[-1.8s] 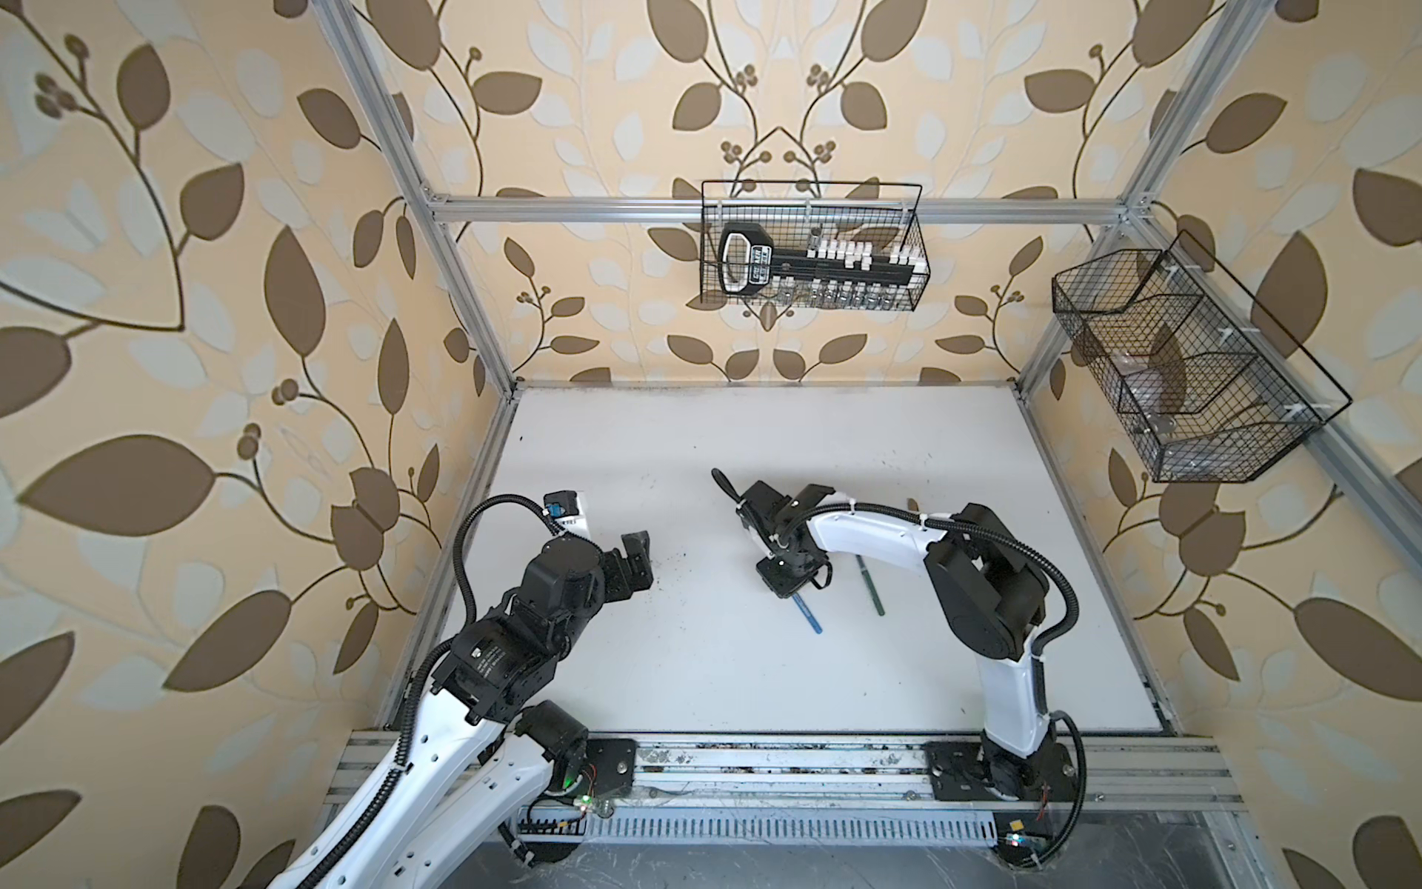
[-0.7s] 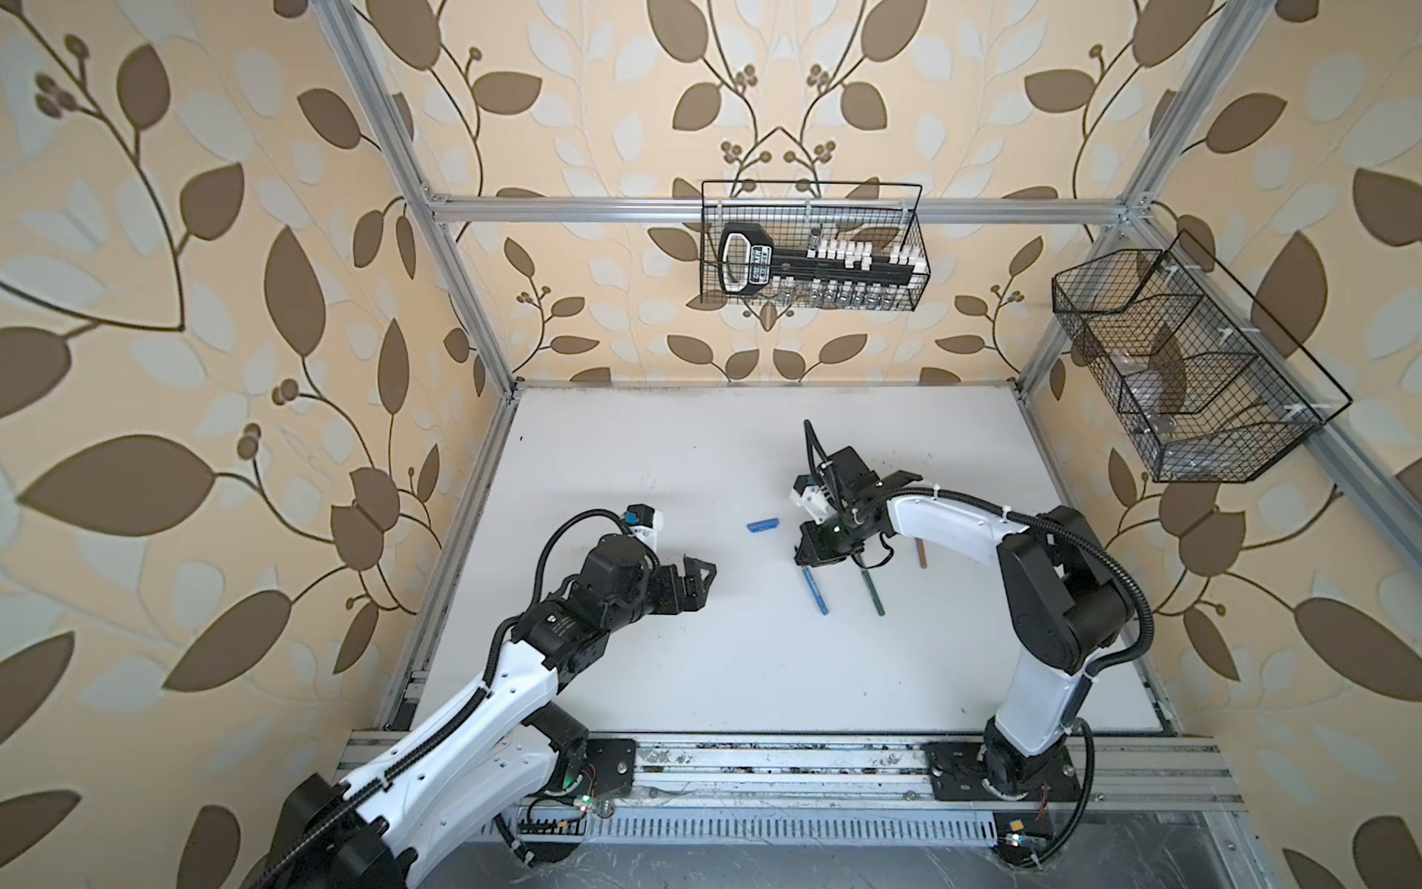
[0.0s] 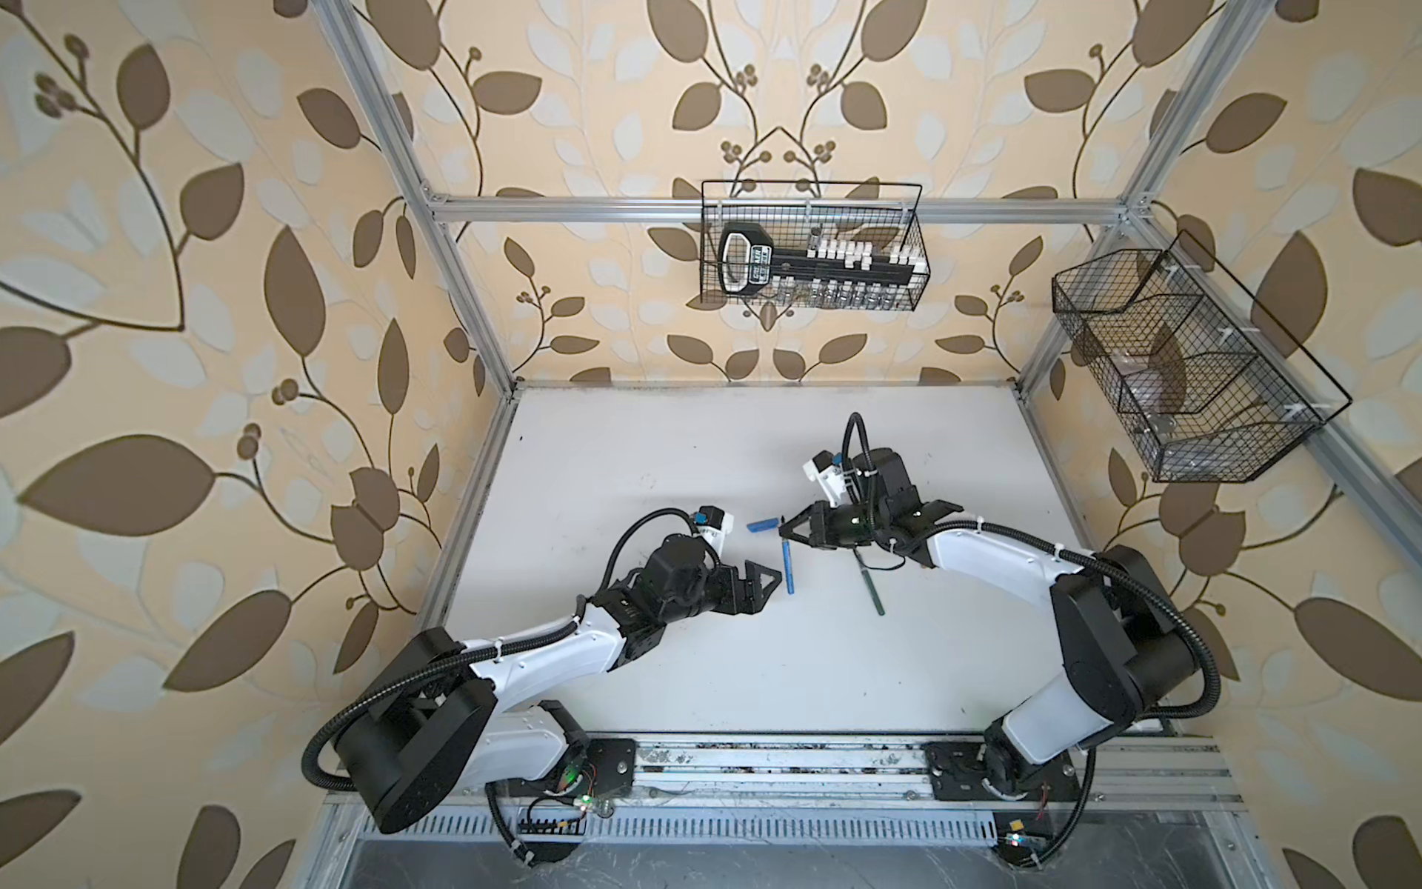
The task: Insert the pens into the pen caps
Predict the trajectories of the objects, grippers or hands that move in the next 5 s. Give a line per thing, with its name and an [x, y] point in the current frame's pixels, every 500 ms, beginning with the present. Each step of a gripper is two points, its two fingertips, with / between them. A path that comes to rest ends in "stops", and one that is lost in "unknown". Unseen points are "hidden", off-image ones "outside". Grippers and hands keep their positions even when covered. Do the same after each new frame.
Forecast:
blue pen: [787, 558] [778, 553] [778, 550] [772, 547] [737, 556] [718, 562] [704, 567] stops
robot's left gripper: [739, 573]/[779, 578] [771, 566]/[797, 568] [780, 559]/[797, 561] [786, 561]/[791, 562] [746, 568]/[752, 570] [711, 581]/[718, 584] stops
robot's right gripper: [782, 531]/[784, 531] [773, 528]/[775, 529] [775, 528]/[776, 528] [775, 527]/[781, 529] [785, 504]/[804, 501] [742, 522]/[762, 514] [748, 529]/[768, 521] [749, 543]/[767, 537] [754, 531]/[768, 528] stops

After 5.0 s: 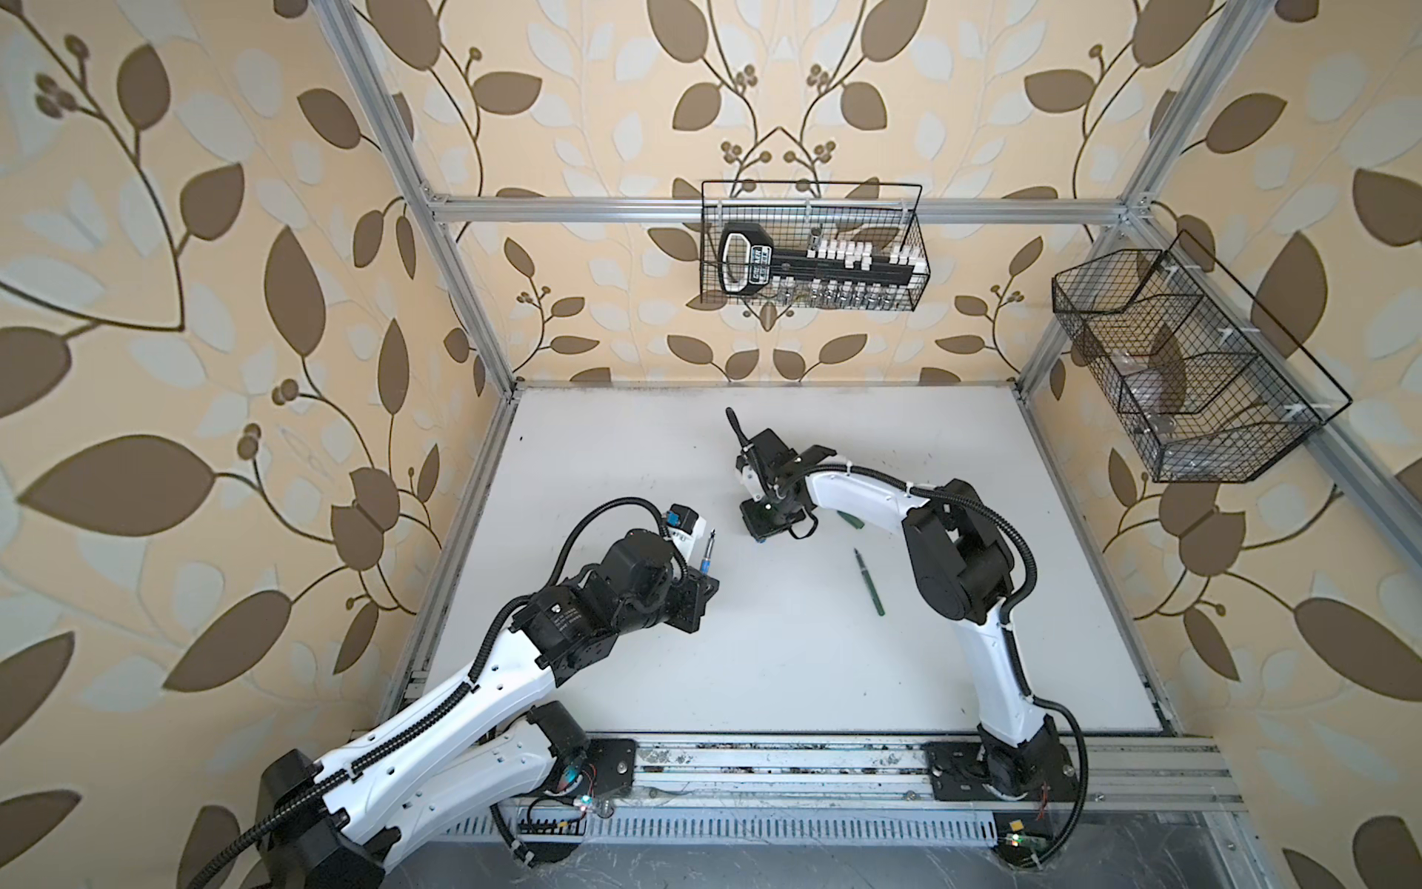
blue pen: [704, 567] [715, 567] [724, 565] [722, 562] [720, 562] [717, 562] [717, 565] [735, 576] [752, 569] [758, 569] [764, 570]
blue pen cap: hidden [773, 527] [793, 540] [795, 551] [796, 553] [797, 554] [800, 557] [797, 549] [795, 517] [794, 501] [798, 488]
robot's left gripper: [711, 584]/[716, 586] [721, 585]/[726, 587] [731, 582]/[737, 584] [729, 580]/[734, 582] [726, 580]/[731, 582] [722, 578]/[728, 580] [723, 580]/[728, 582] [740, 593]/[745, 596] [762, 584]/[768, 587] [755, 583]/[761, 586] [775, 588]/[780, 591]
robot's right gripper: [754, 531]/[760, 529] [772, 530]/[776, 529] [793, 542]/[798, 542] [790, 560]/[805, 555] [780, 557]/[798, 548] [788, 558]/[799, 551] [794, 555]/[800, 552] [792, 548]/[796, 548] [790, 507]/[792, 507] [799, 528]/[801, 528] [796, 481]/[798, 480]

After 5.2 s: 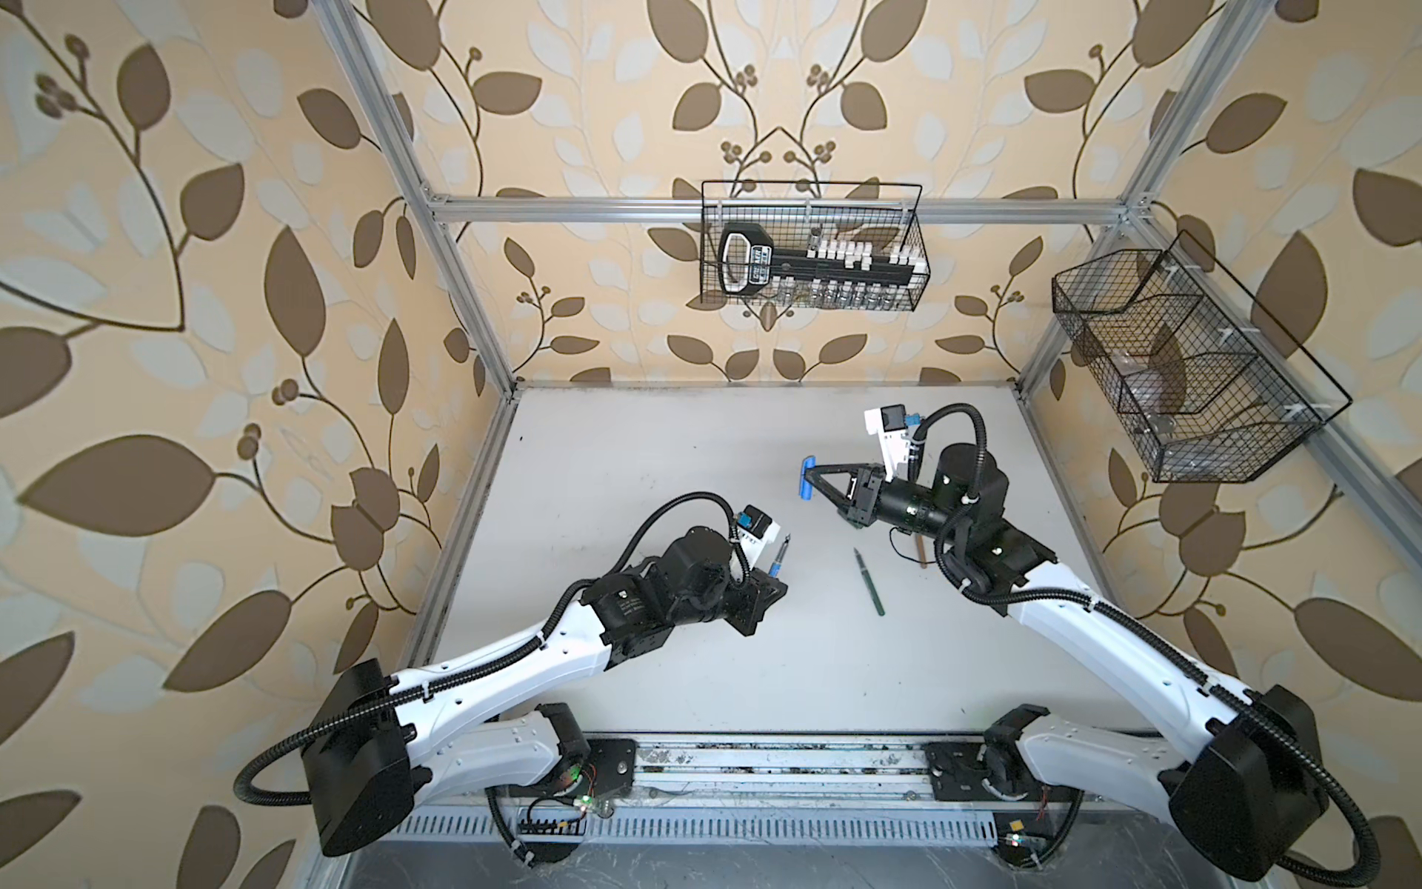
blue pen: [773, 567] [780, 560] [778, 553] [778, 552] [776, 549] [773, 545] [771, 542] stops
blue pen cap: [807, 478] [802, 489] [795, 493] [793, 498] [789, 502] [785, 508] stops
robot's left gripper: [780, 586]/[784, 589] [785, 576]/[790, 580] [784, 569]/[789, 573] [785, 566]/[790, 570] [784, 563]/[789, 567] [783, 560]/[788, 564] [779, 552]/[784, 556] [780, 553]/[785, 557] [780, 557]/[785, 561] [774, 548]/[779, 552] [775, 539]/[780, 544]
robot's right gripper: [807, 473]/[809, 473] [803, 484]/[805, 484] [796, 488]/[798, 487] [795, 491]/[796, 491] [791, 496]/[793, 496] [791, 501]/[793, 500] [778, 528]/[786, 521] [787, 491]/[796, 483] [776, 495]/[782, 490] stops

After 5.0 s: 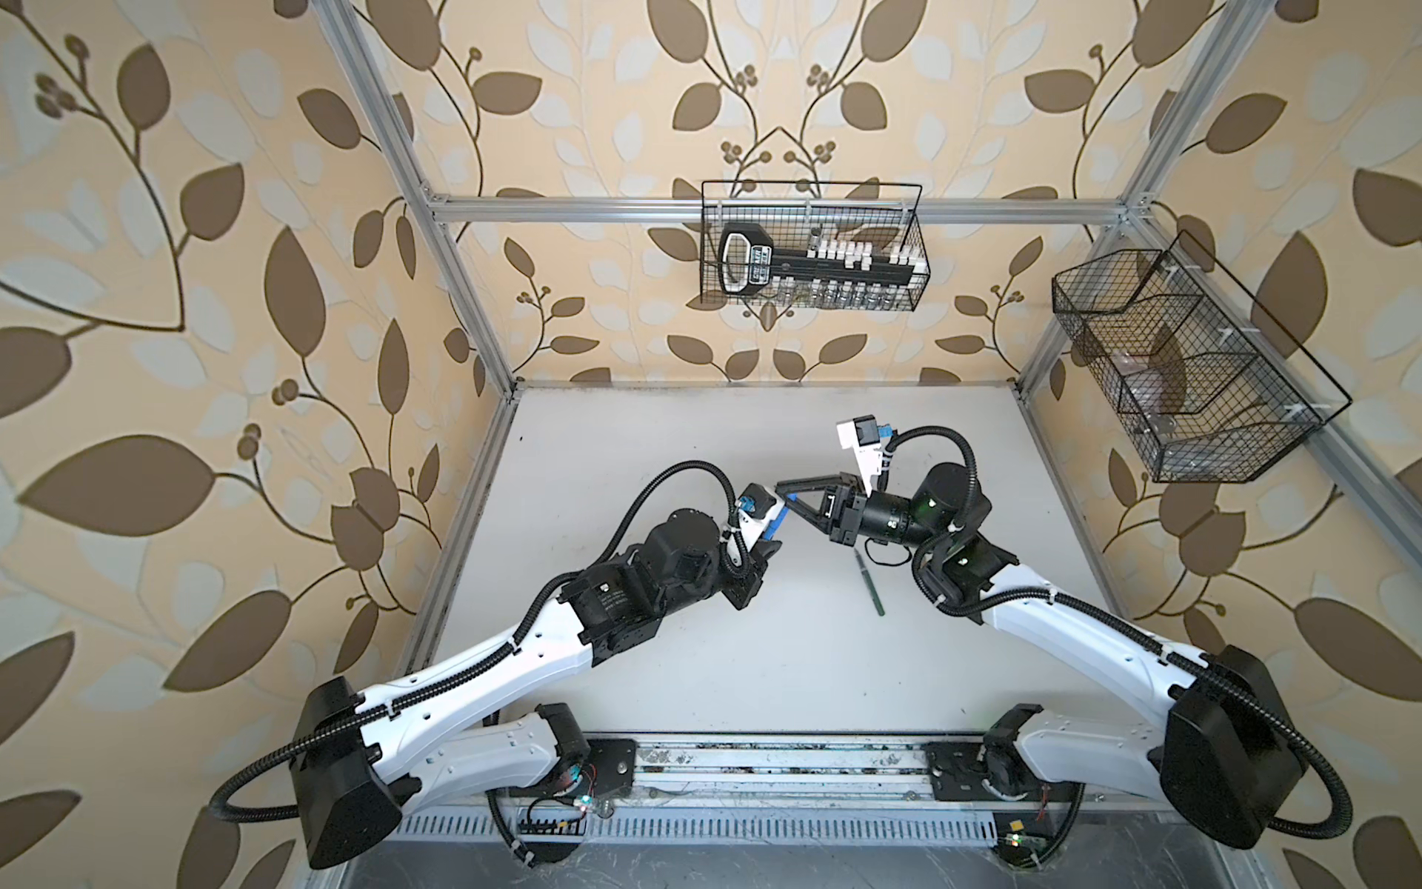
blue pen: [764, 536] [750, 539] [757, 539] [766, 545] [774, 551] [778, 553] [778, 551] [775, 547] [779, 541] [774, 547] [777, 508]
blue pen cap: [780, 509] [766, 512] [773, 510] [781, 513] [790, 516] [792, 517] [789, 516] [789, 511] [792, 507] [786, 516] [781, 475]
robot's left gripper: [775, 539]/[780, 544] [757, 535]/[762, 539] [774, 537]/[778, 542] [773, 534]/[783, 540] [760, 539]/[779, 548] [765, 557]/[779, 564] [777, 568]/[780, 570] [773, 553]/[777, 555] [781, 542]/[784, 545] [771, 553]/[775, 555] [779, 484]/[783, 486]
robot's right gripper: [774, 495]/[775, 494] [760, 502]/[761, 500] [775, 492]/[776, 491] [778, 513]/[779, 514] [788, 505]/[789, 506] [786, 506]/[787, 507] [783, 504]/[784, 504] [783, 498]/[785, 497] [788, 495]/[790, 494] [776, 510]/[779, 509] [785, 543]/[795, 536]

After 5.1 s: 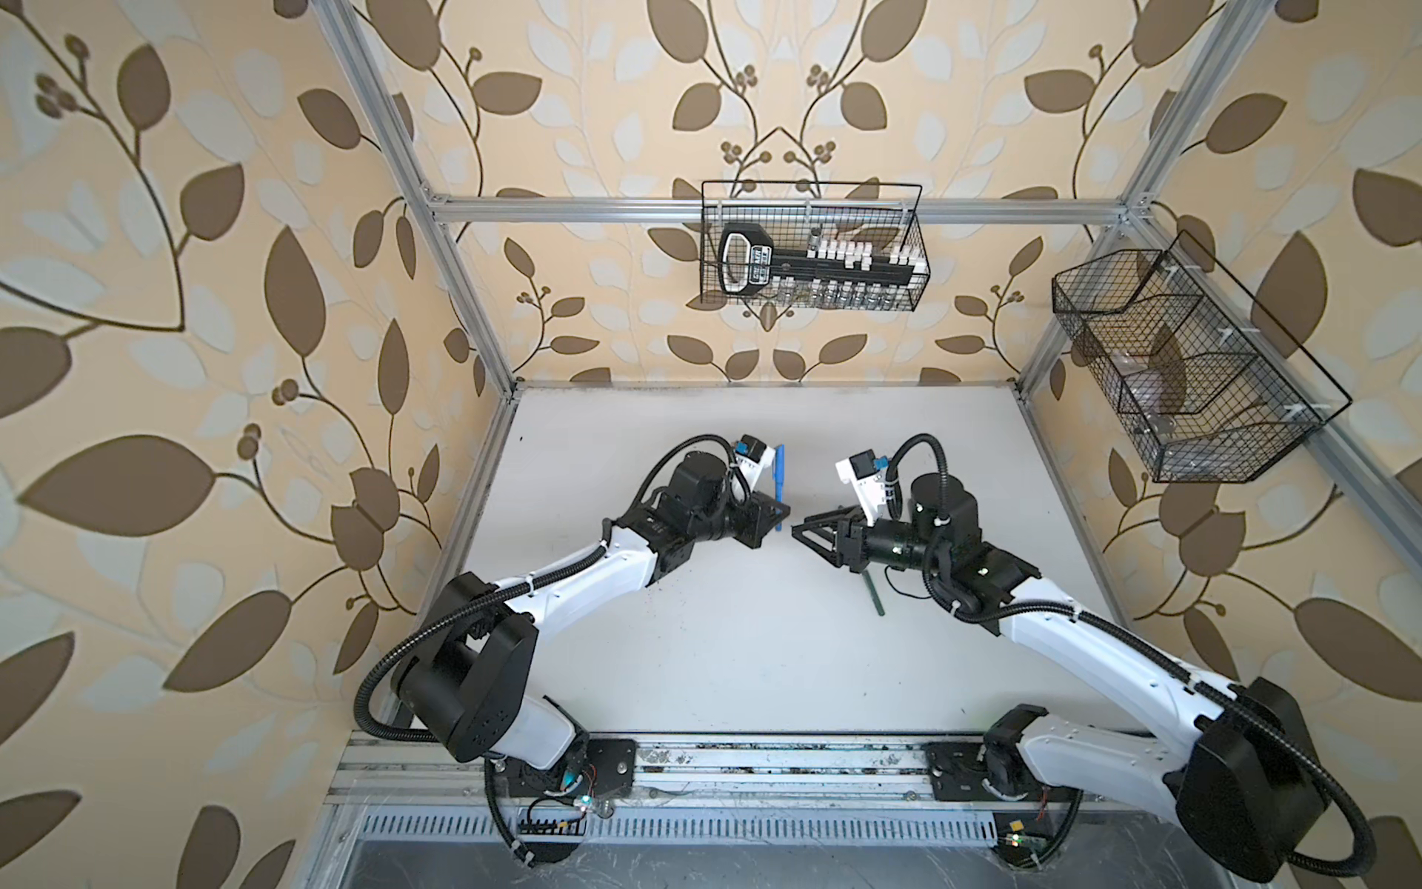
blue pen: [778, 498] [785, 526] [783, 537] [780, 540] [778, 537] [787, 533] [849, 529] [908, 530] [944, 537] [965, 538] [969, 540]
blue pen cap: [780, 465] [785, 492] [783, 503] [781, 506] [782, 506] [795, 500] [855, 495] [910, 499] [940, 509] [960, 513] hidden
robot's left gripper: [784, 508]/[788, 510] [792, 548]/[796, 550] [789, 553]/[793, 555] [788, 555]/[791, 557] [777, 546]/[781, 548] [778, 542]/[782, 545] [704, 472]/[753, 493] [664, 520]/[719, 531] [651, 534]/[708, 541] [639, 528]/[698, 533] [631, 527]/[691, 530]
robot's right gripper: [794, 531]/[805, 524] [799, 524]/[811, 515] [786, 515]/[796, 505] [771, 508]/[772, 506] [769, 512]/[770, 510] [774, 509]/[776, 507] [830, 492]/[832, 492] [930, 520]/[935, 521] [944, 510]/[948, 510] [939, 498]/[963, 498] [866, 543]/[895, 538]

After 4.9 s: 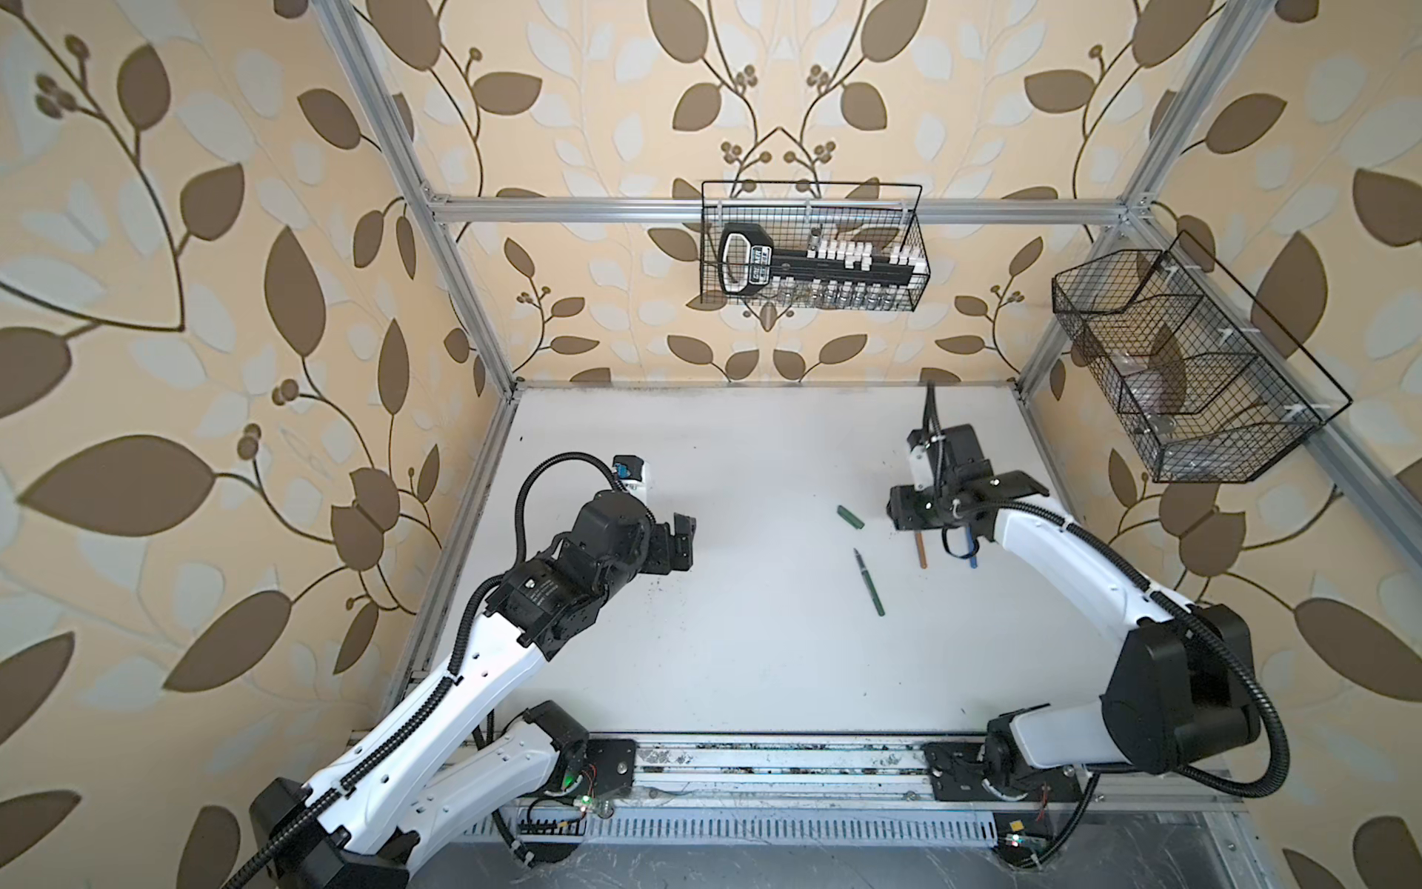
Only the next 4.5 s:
green pen: [869, 582] [869, 582] [869, 582] [869, 582] [869, 582] [863, 578] [842, 574] [827, 570] stops
robot's left gripper: [633, 521]/[693, 525] [629, 545]/[688, 546] [631, 548]/[689, 549] [630, 554]/[688, 555] [633, 553]/[691, 554] [655, 551]/[710, 554] [746, 574]/[790, 583] [793, 568]/[823, 572] [819, 570]/[841, 573] [823, 571]/[838, 573]
robot's right gripper: [889, 510]/[919, 508] [854, 596]/[882, 591] [850, 560]/[869, 556] [854, 564]/[868, 560] [857, 561]/[862, 559] [860, 555]/[862, 555] [835, 548]/[837, 548] [820, 537]/[822, 538] stops

